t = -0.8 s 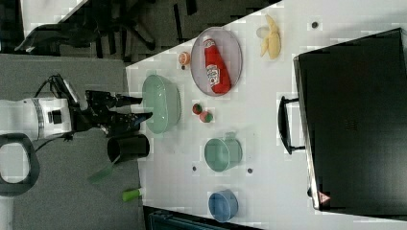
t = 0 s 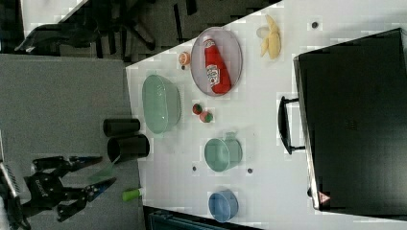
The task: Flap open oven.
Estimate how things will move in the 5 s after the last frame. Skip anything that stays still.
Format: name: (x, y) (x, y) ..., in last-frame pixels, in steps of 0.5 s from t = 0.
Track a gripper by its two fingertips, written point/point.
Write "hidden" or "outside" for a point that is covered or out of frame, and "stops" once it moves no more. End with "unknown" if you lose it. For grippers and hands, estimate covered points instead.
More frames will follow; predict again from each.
oven door with black handle: (299, 125) (299, 125) (299, 125) (299, 125) (299, 125) (299, 125) (299, 124) (297, 124) (295, 124) (291, 123) (286, 123)
black robot gripper: (102, 159)/(116, 180) (134, 157)/(144, 172) (165, 156)/(172, 164) (201, 149)/(206, 153) (239, 137)/(246, 141) (268, 133)/(274, 135) (289, 129)/(296, 130) (290, 128)/(296, 129) (290, 127)/(296, 127) (279, 125)/(284, 125) (265, 123)/(269, 123)

